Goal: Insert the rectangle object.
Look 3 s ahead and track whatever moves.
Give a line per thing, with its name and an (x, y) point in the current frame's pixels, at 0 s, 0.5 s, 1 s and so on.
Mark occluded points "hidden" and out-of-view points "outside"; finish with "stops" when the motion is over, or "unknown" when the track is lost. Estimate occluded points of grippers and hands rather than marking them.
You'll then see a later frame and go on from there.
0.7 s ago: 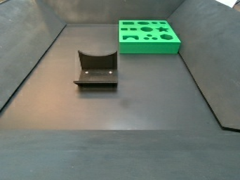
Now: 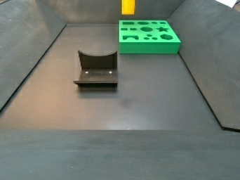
yellow rectangular peg: (128, 5) (128, 9) (129, 9) (130, 10) (129, 10) (128, 11) (127, 12)

